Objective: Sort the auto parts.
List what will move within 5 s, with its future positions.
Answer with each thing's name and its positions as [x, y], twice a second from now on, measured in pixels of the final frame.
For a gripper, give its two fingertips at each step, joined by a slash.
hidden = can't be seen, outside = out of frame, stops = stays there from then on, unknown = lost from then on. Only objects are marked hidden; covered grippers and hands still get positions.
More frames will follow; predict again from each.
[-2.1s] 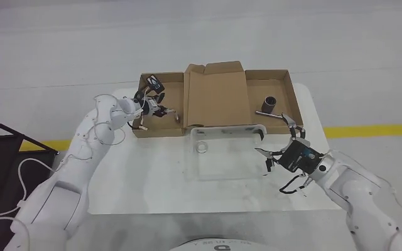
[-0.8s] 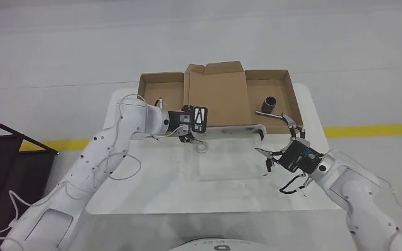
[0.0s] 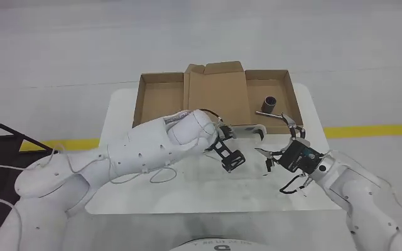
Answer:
robot's left gripper: [237, 129]/[208, 151] [239, 128]/[209, 149] [239, 130]/[208, 148] [240, 138]/[206, 147] [241, 145]/[207, 150] [232, 143]/[209, 148] [237, 140]/[206, 146] [229, 138]/[203, 144] [234, 146]/[217, 149] [230, 145]/[214, 148] [225, 146]/[210, 149]

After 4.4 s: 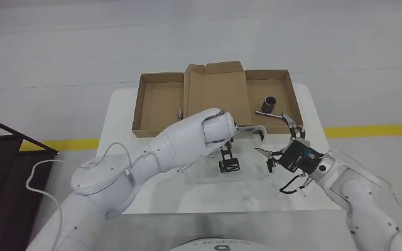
silver metal ring: [211, 152] hidden hidden [214, 153] [215, 153] hidden hidden hidden [216, 149] [187, 131] [157, 114]
robot's left gripper: [231, 144]/[214, 147] [225, 145]/[210, 149] [225, 147]/[213, 150] [231, 144]/[217, 147] [229, 148]/[216, 151] [227, 148]/[217, 150] [222, 149]/[221, 149] [233, 142]/[232, 142] [221, 110]/[221, 110] [178, 85]/[178, 86] [153, 94]/[154, 94]

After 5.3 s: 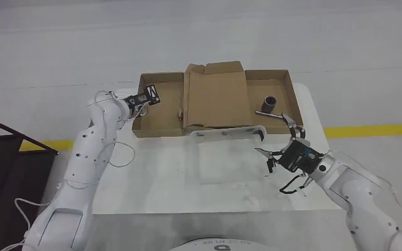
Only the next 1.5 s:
silver metal ring: [143, 110] hidden [155, 94] [155, 94]
robot's left gripper: [141, 104]/[141, 104] [140, 103]/[143, 111] [147, 74]/[156, 109] [151, 63]/[161, 101]

